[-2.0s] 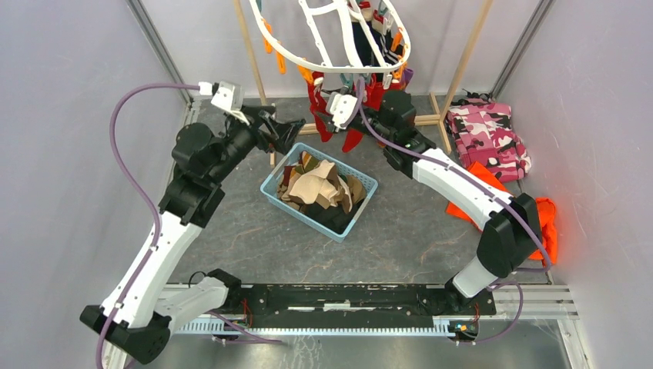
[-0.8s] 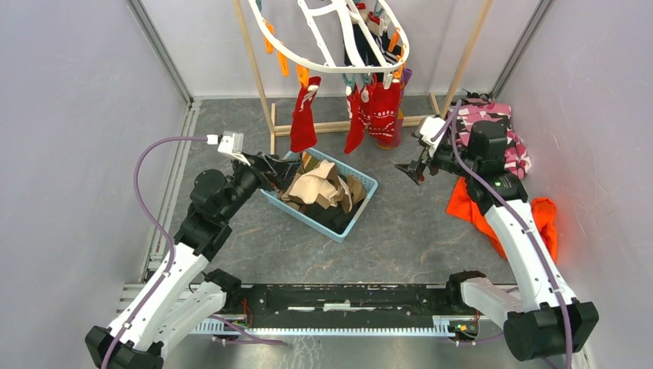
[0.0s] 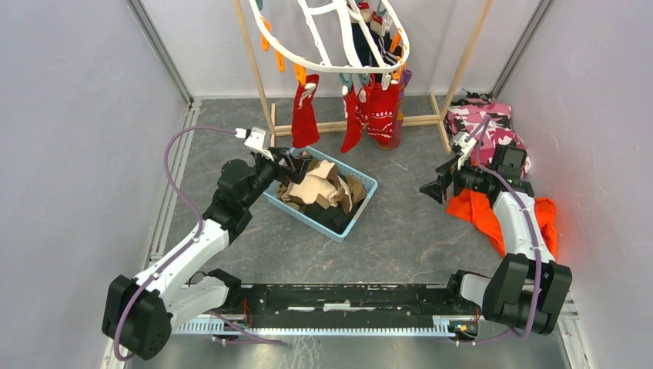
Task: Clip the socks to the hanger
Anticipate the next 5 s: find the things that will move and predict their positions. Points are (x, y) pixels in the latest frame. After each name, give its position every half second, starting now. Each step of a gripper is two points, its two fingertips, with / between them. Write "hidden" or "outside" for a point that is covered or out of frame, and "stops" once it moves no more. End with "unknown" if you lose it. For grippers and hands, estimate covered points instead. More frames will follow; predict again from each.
red Christmas sock: (305, 112) (305, 111) (306, 110) (321, 111) (344, 112) (368, 114) (374, 113) (375, 111) (369, 110) (355, 110) (347, 110)
robot's left gripper: (289, 148)/(310, 155) (290, 135)/(311, 140) (280, 121)/(301, 127) (307, 112)/(307, 112) (347, 120)/(347, 120) (381, 122)/(381, 122) (402, 126)/(402, 126) (401, 122)/(406, 126) (384, 127)/(395, 138) (355, 134)/(375, 149) (324, 144)/(349, 160)

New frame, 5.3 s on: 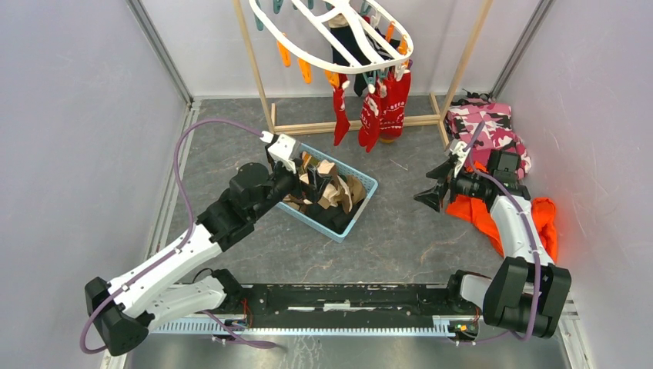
red Christmas sock: (341, 110) (329, 112) (322, 109) (314, 106) (307, 106) stops
brown and beige striped sock: (317, 186) (319, 186) (319, 186) (319, 186) (319, 185) (321, 180) (329, 176) (338, 178) (346, 180) (347, 196) (348, 195)
robot's left gripper: (304, 161)/(330, 174) (280, 175)/(304, 184) (299, 167)/(314, 184) (319, 169)/(319, 169) (314, 165)/(314, 165) (315, 162)/(315, 162) (329, 157)/(329, 157) (347, 162)/(347, 162) (344, 158)/(344, 158) (311, 170)/(326, 178) (319, 187)/(330, 196)
robot's right gripper: (415, 196)/(426, 175) (412, 197)/(423, 176) (412, 197)/(424, 176) (412, 197)/(423, 176) (412, 200)/(422, 178) (398, 202)/(399, 172) (371, 204)/(368, 174) (358, 198)/(357, 180) (356, 194)/(356, 194) (358, 197)/(358, 197) (360, 192)/(360, 192)

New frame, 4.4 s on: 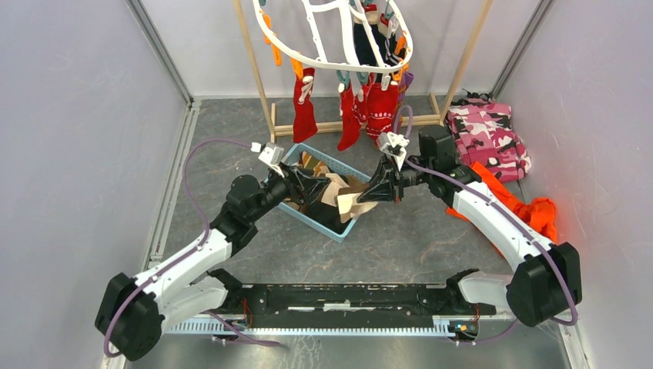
brown and beige striped sock: (347, 197) (348, 195) (348, 194) (349, 195) (339, 199) (335, 198) (335, 195) (335, 196) stops
robot's left gripper: (314, 170)/(329, 178) (315, 183)/(327, 194) (335, 200)/(341, 203) (350, 201)/(350, 201) (337, 183)/(337, 183) (333, 167)/(333, 167) (334, 164)/(334, 164) (313, 173)/(306, 165) (308, 174)/(320, 199) (338, 183)/(346, 210) (339, 179)/(344, 192)
robot's right gripper: (357, 198)/(357, 198) (360, 192)/(360, 192) (360, 190)/(360, 190) (360, 190)/(360, 189) (373, 180)/(369, 152) (360, 186)/(352, 151) (341, 174)/(340, 170) (345, 177)/(345, 177) (347, 189)/(347, 189) stops

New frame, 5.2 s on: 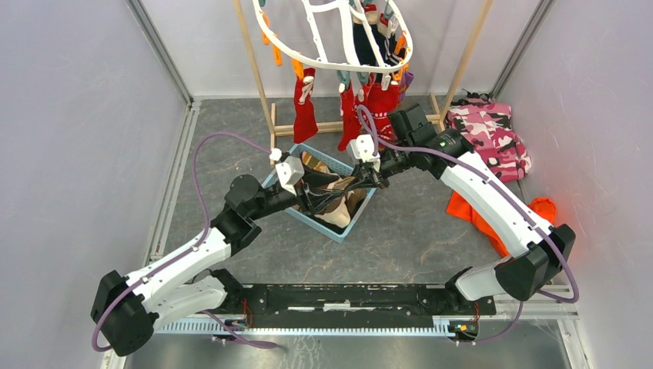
white round clip hanger: (333, 29) (333, 29) (333, 29) (333, 29) (333, 29) (333, 29) (333, 29) (334, 29) (338, 32) (342, 35) (350, 36)
red Christmas sock: (304, 106) (304, 106) (304, 106) (304, 106) (304, 106) (304, 106) (304, 106) (314, 104) (363, 96) (412, 87) (437, 82)
brown and beige striped sock: (334, 202) (334, 201) (334, 203) (335, 204) (328, 201) (322, 199) stops
robot's left gripper: (339, 177)/(344, 189) (338, 184)/(338, 184) (338, 182)/(339, 184) (341, 184)/(341, 184) (322, 185)/(322, 185) (311, 181)/(311, 181) (309, 176)/(309, 176) (307, 175)/(307, 175) (306, 177)/(306, 177) (306, 179)/(306, 179) (315, 180)/(315, 180)
robot's right gripper: (344, 188)/(344, 188) (344, 188)/(344, 188) (344, 189)/(344, 189) (346, 192)/(344, 184) (362, 151)/(362, 128) (347, 141)/(360, 124) (338, 114)/(353, 105) (358, 99)/(358, 99) (406, 79)/(406, 79) (439, 66)/(439, 66) (449, 54)/(449, 54)

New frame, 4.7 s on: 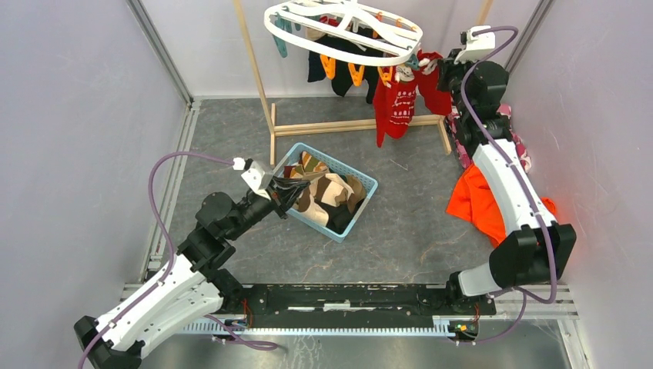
white round clip hanger: (344, 36) (354, 36) (363, 36) (369, 36) (371, 35) (371, 34) (362, 33) (352, 33) (345, 31) (342, 26) (342, 25)
red Christmas sock: (433, 84) (440, 80) (446, 77) (446, 73) (444, 69) (441, 72) (430, 79) (419, 85) (410, 91) (406, 94) (405, 94)
brown and beige striped sock: (320, 195) (323, 196) (325, 197) (327, 196) (329, 196) (331, 195) (335, 189) (338, 182) (342, 176) stops
robot's left gripper: (309, 180)/(309, 180) (317, 179)/(317, 179) (323, 177)/(323, 177) (326, 176)/(326, 176) (331, 173)/(331, 173) (334, 172)/(334, 172) (343, 167)/(343, 167) (357, 151)/(357, 151) (360, 128)/(360, 128) (364, 124)/(364, 124) (355, 137)/(355, 137)
robot's right gripper: (443, 60)/(443, 60) (455, 52)/(455, 52) (467, 51)/(467, 51) (459, 52)/(459, 52) (457, 44)/(457, 44) (447, 51)/(452, 51) (443, 60)/(461, 56) (447, 79)/(467, 64) (389, 116)/(392, 107) (344, 110)/(344, 110) (364, 90)/(365, 89)

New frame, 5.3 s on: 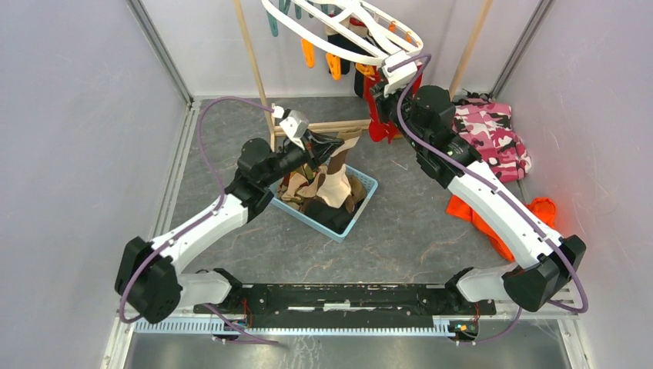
white round clip hanger: (342, 24) (352, 32) (363, 34) (366, 34) (360, 35) (350, 34) (352, 32) (365, 32) (377, 32) (381, 31) (383, 30)
red Christmas sock: (404, 94) (416, 91) (427, 86) (431, 83) (426, 86) (414, 92) (410, 89) (418, 77) (427, 66) (422, 63) (417, 64)
brown and beige striped sock: (336, 174) (324, 177) (323, 174) (335, 172) (348, 165) (364, 159) (363, 165) (356, 169) stops
robot's left gripper: (343, 139)/(343, 139) (326, 144)/(326, 144) (336, 137)/(336, 137) (352, 133)/(352, 133) (362, 126)/(362, 126) (386, 114)/(386, 114) (388, 117)/(388, 117) (369, 129)/(369, 129) (360, 138)/(360, 138) (360, 139)/(360, 139) (367, 131)/(367, 131)
robot's right gripper: (373, 87)/(375, 86) (397, 92)/(400, 90) (400, 97)/(403, 93) (438, 79)/(442, 77) (421, 103)/(425, 95) (386, 99)/(391, 92) (398, 75)/(405, 72) (432, 55)/(439, 53) (447, 42)/(453, 41) stops

